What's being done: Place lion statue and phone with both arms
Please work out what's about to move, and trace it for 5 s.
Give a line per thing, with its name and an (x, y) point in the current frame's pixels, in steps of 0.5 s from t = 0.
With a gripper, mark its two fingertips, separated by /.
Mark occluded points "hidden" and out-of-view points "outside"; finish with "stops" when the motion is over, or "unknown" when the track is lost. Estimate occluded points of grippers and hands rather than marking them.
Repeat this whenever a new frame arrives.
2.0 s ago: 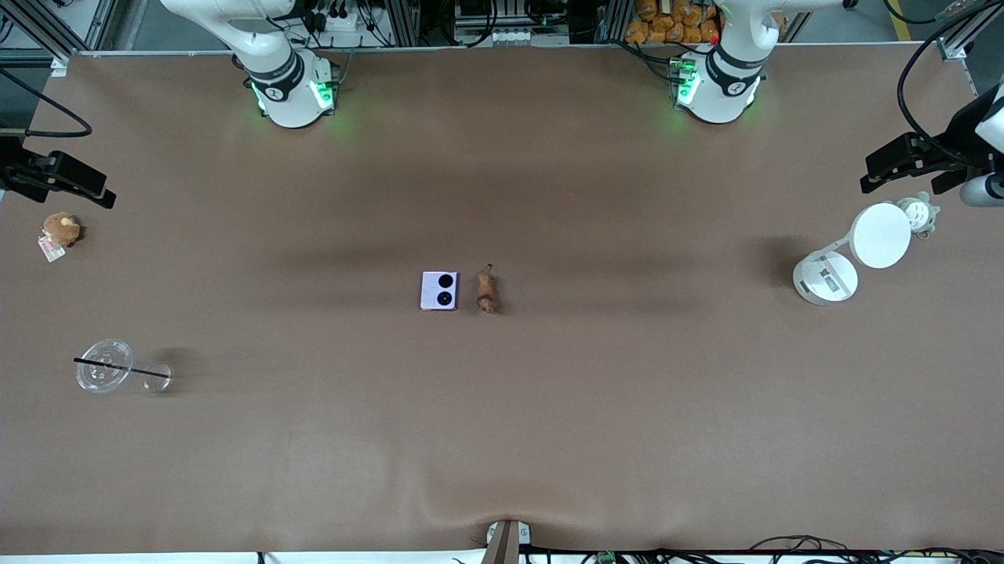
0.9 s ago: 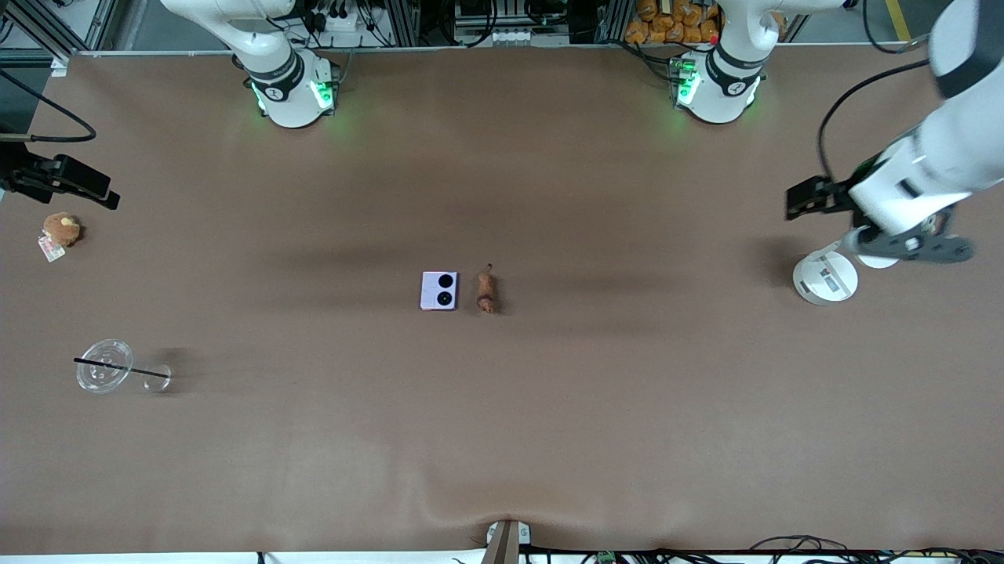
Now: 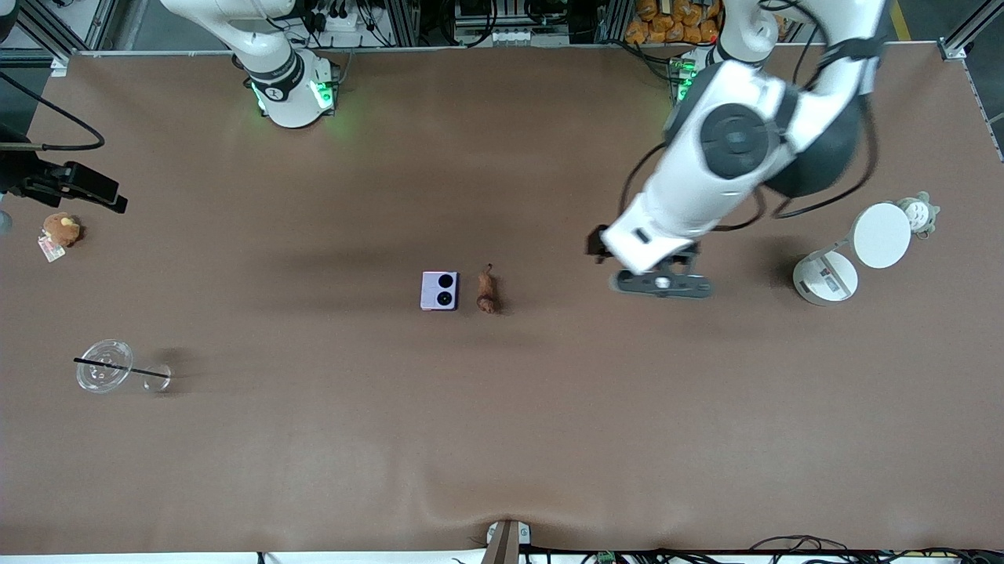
brown lion statue: (486, 290) (486, 290) (486, 290) (486, 290) (486, 290) (492, 292) (520, 300) (606, 293) (688, 290) (721, 287) (736, 284)
robot's left gripper: (602, 260)/(656, 265) (528, 272)/(577, 275) (484, 285)/(527, 285) (467, 286)/(509, 287) (467, 287)/(504, 289) (479, 290)/(494, 291) (498, 301)/(514, 301) (598, 291)/(614, 292) (682, 293)/(697, 295) (728, 276)/(743, 278) (749, 273)/(763, 276)
robot's right gripper: (64, 202)/(124, 207) (67, 203)/(126, 208) (70, 205)/(129, 209) (73, 206)/(132, 211) (74, 207)/(133, 212) (89, 211)/(147, 214) (103, 216)/(161, 218) (121, 220)/(179, 222) (157, 234)/(213, 235) (185, 235)/(242, 238) (229, 257)/(283, 259)

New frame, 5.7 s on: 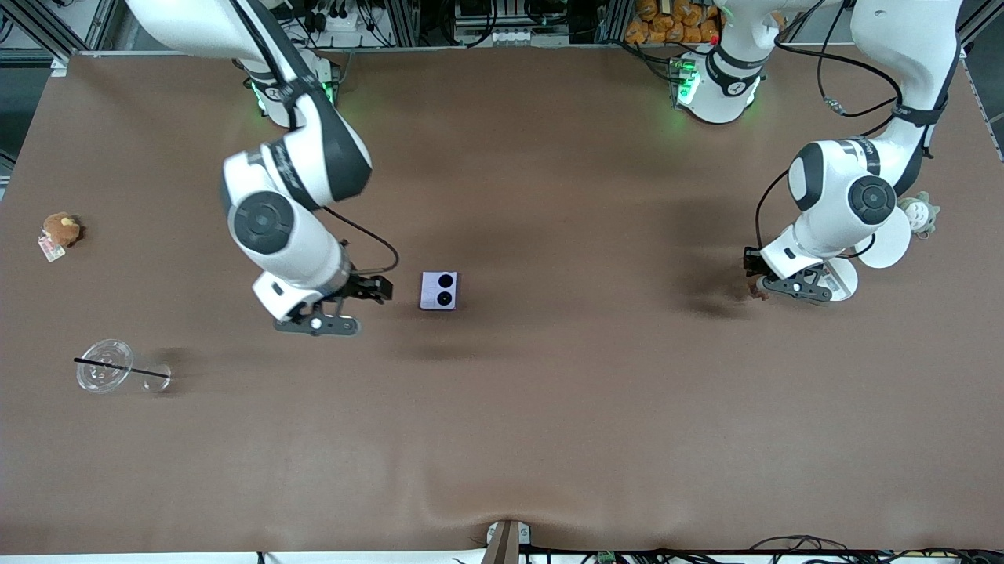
lavender flip phone: (439, 290) (439, 290) (439, 290) (439, 290) (439, 290) (439, 290) (439, 290) (439, 290) (439, 290) (439, 290) (398, 326)
robot's left gripper: (752, 275)/(766, 278) (753, 279)/(768, 282) (751, 288)/(792, 296) (780, 309)/(829, 320) (819, 312)/(877, 325) (841, 297)/(900, 309) (868, 237)/(928, 239) (891, 183)/(952, 181) (903, 166)/(967, 163) (894, 169)/(961, 166) (894, 177)/(962, 173)
robot's right gripper: (333, 296)/(381, 298) (373, 300)/(418, 297) (395, 303)/(437, 298) (417, 292)/(458, 292) (419, 292)/(459, 292) (419, 291)/(458, 291) (421, 296)/(460, 297) (421, 297)/(460, 299) (417, 303)/(457, 303) (421, 303)/(455, 304) (374, 337)/(410, 343)

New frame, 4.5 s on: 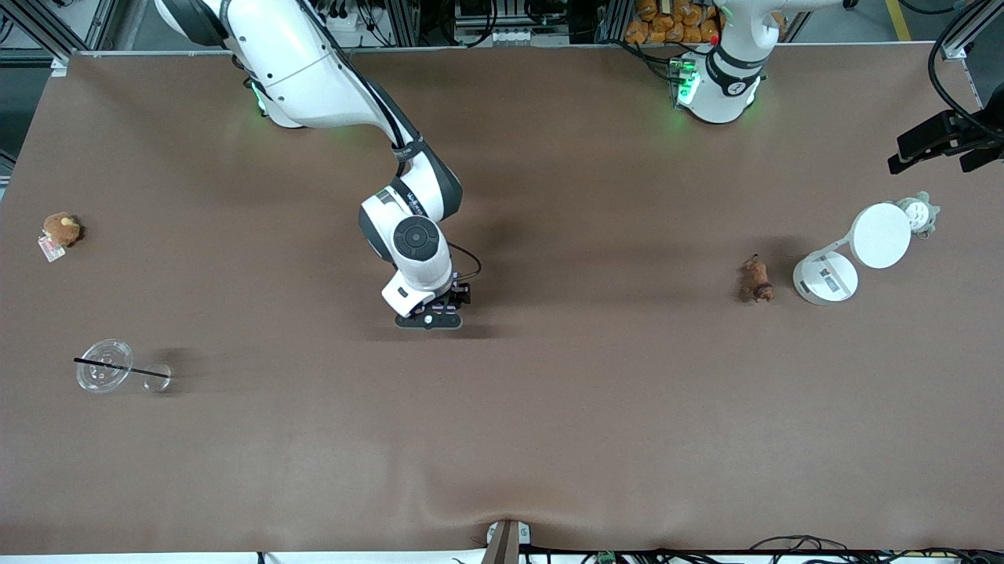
lavender flip phone: (439, 290) (398, 327) (302, 371) (222, 393) (215, 379) (211, 367) stops
robot's left gripper: (894, 170)/(961, 167) (894, 177)/(962, 173) (890, 189)/(958, 185) (894, 191)/(963, 188) (893, 191)/(962, 188) (892, 191)/(961, 189) stops
robot's right gripper: (421, 304)/(455, 304) (373, 337)/(409, 344) (276, 389)/(316, 391) (193, 412)/(233, 410) (188, 392)/(226, 392) (188, 380)/(223, 382) (187, 376)/(228, 379) (162, 386)/(206, 388) (132, 331)/(185, 330) (107, 265)/(164, 263) (39, 216)/(102, 217)

